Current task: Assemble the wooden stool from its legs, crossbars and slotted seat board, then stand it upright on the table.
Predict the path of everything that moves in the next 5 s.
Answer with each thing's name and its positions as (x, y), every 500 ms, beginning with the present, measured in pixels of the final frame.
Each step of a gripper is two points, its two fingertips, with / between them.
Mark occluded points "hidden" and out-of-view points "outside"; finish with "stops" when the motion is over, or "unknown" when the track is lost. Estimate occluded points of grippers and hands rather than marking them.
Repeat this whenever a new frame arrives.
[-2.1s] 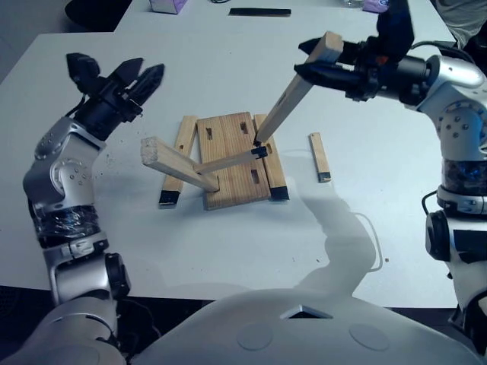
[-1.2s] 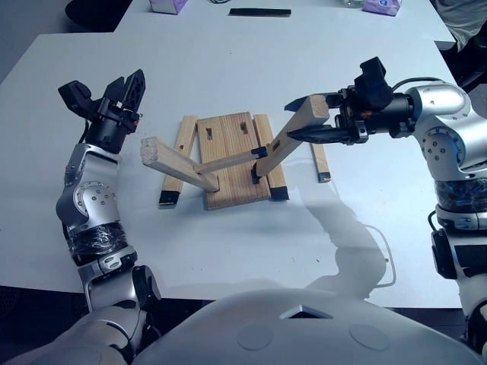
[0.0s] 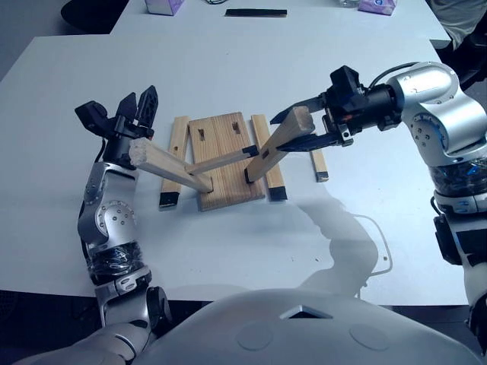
slotted wooden seat board: (226, 160) (225, 160) (225, 157) (229, 154) (233, 152) (235, 148) (232, 146) (245, 144) (247, 144) (250, 146) (258, 145)
wooden stool leg: (279, 143) (269, 138) (269, 141) (271, 139) (272, 137) (270, 134) (269, 132) (286, 129) (287, 129) (293, 131) (303, 132)
wooden stool leg: (170, 167) (168, 167) (170, 160) (171, 152) (171, 143) (171, 134) (172, 134) (195, 128) (199, 128) (205, 131) (215, 131)
short wooden crossbar: (221, 160) (221, 160) (222, 156) (223, 151) (225, 147) (225, 142) (223, 142) (241, 138) (244, 138) (249, 141) (258, 141)
wooden stool leg: (269, 157) (269, 157) (269, 157) (269, 157) (269, 157) (269, 157) (269, 157) (283, 156) (286, 156) (291, 156) (300, 155)
left gripper: (135, 93)/(154, 86) (162, 100)/(183, 97) (177, 109)/(196, 107) (201, 115)/(215, 113) (225, 121)/(233, 120) (240, 124)/(245, 124) outside (192, 132)/(196, 134) (185, 127)/(189, 129) (185, 120)/(190, 122) (181, 126)/(185, 129)
right gripper: (270, 122)/(276, 148) (256, 116)/(263, 139) (259, 122)/(263, 145) (260, 119)/(262, 142) (261, 116)/(261, 138) (260, 111)/(258, 133) (260, 109)/(258, 131) (279, 106)/(277, 128) (279, 106)/(279, 129) (276, 105)/(278, 131) (311, 60)/(311, 79)

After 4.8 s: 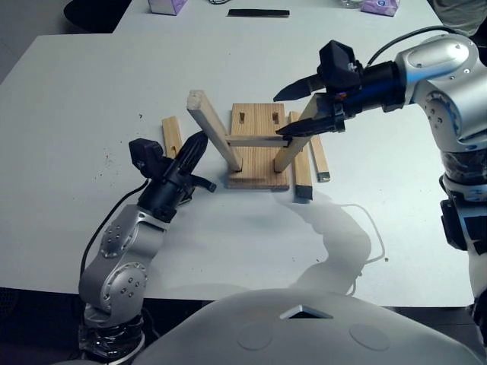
slotted wooden seat board: (258, 145) (258, 145) (258, 145) (256, 146) (256, 146) (258, 144) (258, 143) (258, 142) (258, 142) (258, 147) (256, 157)
wooden stool leg: (303, 132) (303, 132) (303, 132) (299, 134) (300, 134) (302, 130) (301, 128) (302, 129) (302, 130) (288, 139) (256, 161)
wooden stool leg: (215, 131) (215, 131) (215, 131) (210, 130) (211, 128) (215, 126) (215, 125) (215, 126) (214, 128) (206, 125) (191, 118)
short wooden crossbar: (258, 141) (258, 141) (258, 141) (254, 142) (255, 141) (258, 138) (258, 137) (258, 137) (258, 138) (248, 141) (226, 147)
left gripper: (202, 132)/(207, 135) (148, 119)/(152, 119) (139, 126)/(143, 126) (145, 130)/(149, 130) (174, 113)/(179, 114) (173, 100)/(177, 101) (186, 49)/(191, 50) (208, 1)/(213, 2) (198, 37)/(202, 40) (189, 147)/(191, 149) (205, 154)/(208, 156)
right gripper: (273, 100)/(275, 132) (368, 0)/(365, 0) (367, 60)/(361, 60) (384, 102)/(378, 103) (360, 101)/(356, 102) (354, 82)/(350, 83) (334, 37)/(329, 38) (301, 0)/(297, 0) (305, 22)/(302, 23) (298, 112)/(296, 115) (246, 157)/(245, 161)

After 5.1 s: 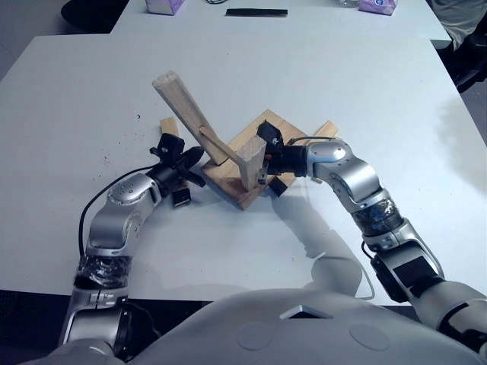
wooden stool leg: (251, 162) (238, 171) (228, 172) (224, 163) (198, 133) (186, 116) (190, 104) (199, 93) (208, 85) (212, 82) (212, 82)
wooden stool leg: (189, 117) (188, 119) (187, 117) (187, 109) (220, 86) (238, 76) (251, 76) (267, 77) (280, 78) (285, 78) (285, 78)
short wooden crossbar: (223, 148) (215, 150) (210, 148) (208, 140) (215, 118) (218, 106) (225, 100) (235, 95) (246, 92) (250, 90) (250, 90)
wooden stool leg: (304, 157) (309, 166) (312, 172) (311, 172) (316, 176) stops
short wooden crossbar: (326, 160) (332, 162) (335, 163) (334, 163) (337, 166) stops
left gripper: (201, 147)/(204, 150) (202, 179)/(205, 181) (212, 196)/(214, 198) (233, 192)/(235, 194) (211, 162)/(213, 164) (189, 151)/(191, 153) (202, 164)/(205, 166) (221, 160)/(223, 162) (211, 121)/(215, 124) (204, 111)/(208, 113) (203, 119)/(206, 121)
right gripper: (243, 157)/(242, 161) (276, 140)/(275, 144) (287, 129)/(287, 132) (268, 127)/(267, 130) (273, 153)/(273, 156) (285, 141)/(285, 143) (290, 142)/(290, 145) (301, 155)/(298, 159) (333, 147)/(326, 154) (345, 157)/(332, 166) (341, 169)/(326, 181)

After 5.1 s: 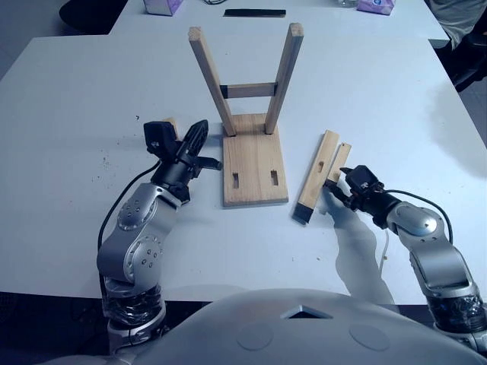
short wooden crossbar: (338, 167) (347, 163) (351, 162) (351, 162) (353, 158) (356, 151) (360, 94) (364, 2) (302, 16) (299, 25) (273, 48)
left gripper: (205, 120)/(208, 122) (206, 123)/(210, 125) (208, 126)/(212, 127) (208, 126)/(211, 128) (203, 119)/(206, 121) (196, 108)/(199, 109) (208, 65)/(214, 65) (234, 0)/(243, 0) (258, 0)/(268, 0) (262, 1)/(272, 2) (282, 6)/(292, 9)
right gripper: (340, 168)/(326, 182) (363, 167)/(347, 181) (367, 167)/(351, 177) (363, 170)/(343, 178) (363, 169)/(345, 176) (363, 165)/(353, 169) (367, 102)/(360, 104) (374, 0)/(366, 0) (321, 50)/(312, 59) (320, 57)/(312, 68) (306, 88)/(300, 102)

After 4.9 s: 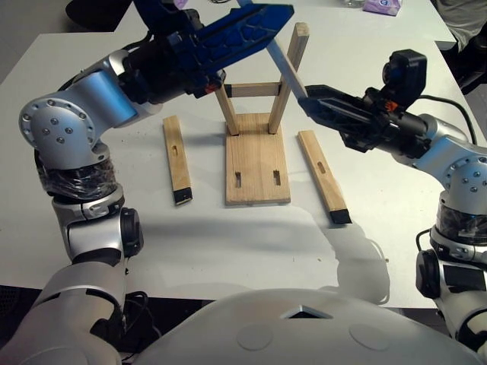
wooden stool leg: (176, 161) (176, 161) (176, 161) (176, 161) (176, 161) (176, 161) (176, 161) (176, 161) (181, 173) (185, 181) (185, 180)
short wooden crossbar: (274, 47) (270, 52) (263, 51) (254, 52) (215, 113) (143, 135) (148, 137) (154, 138) (161, 149) (169, 155) (170, 154)
left gripper: (282, 6)/(294, 10) (282, 5)/(288, 8) (263, 13)/(268, 17) (247, 17)/(253, 22) (212, 90)/(218, 103) (145, 119)/(151, 130) (150, 121)/(156, 133) (156, 123)/(162, 135) (165, 134)/(169, 147) (175, 141)/(178, 154) (163, 122)/(169, 130)
right gripper: (306, 87)/(299, 100) (308, 95)/(301, 109) (307, 80)/(302, 96) (317, 102)/(312, 120) (336, 104)/(326, 118) (363, 100)/(348, 109) (357, 92)/(342, 102) (350, 84)/(336, 95) (346, 86)/(333, 96) (342, 91)/(329, 99) (343, 94)/(330, 101)

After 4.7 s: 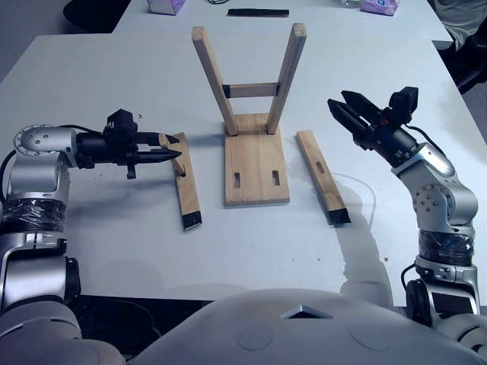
left gripper: (180, 141)/(182, 154) (151, 109)/(160, 114) (123, 77)/(138, 75) (103, 55)/(123, 46) (115, 72)/(134, 61) (124, 93)/(142, 84) (115, 66)/(135, 53) (101, 85)/(121, 73) (112, 92)/(131, 82) (71, 91)/(92, 77) (52, 140)/(74, 127)
right gripper: (341, 92)/(328, 100) (344, 96)/(331, 102) (348, 100)/(334, 105) (350, 102)/(336, 107) (349, 100)/(334, 105) (345, 102)/(331, 106) (344, 113)/(330, 116) (342, 110)/(328, 115) (336, 106)/(322, 111) (329, 108)/(316, 113) (323, 116)/(310, 122)

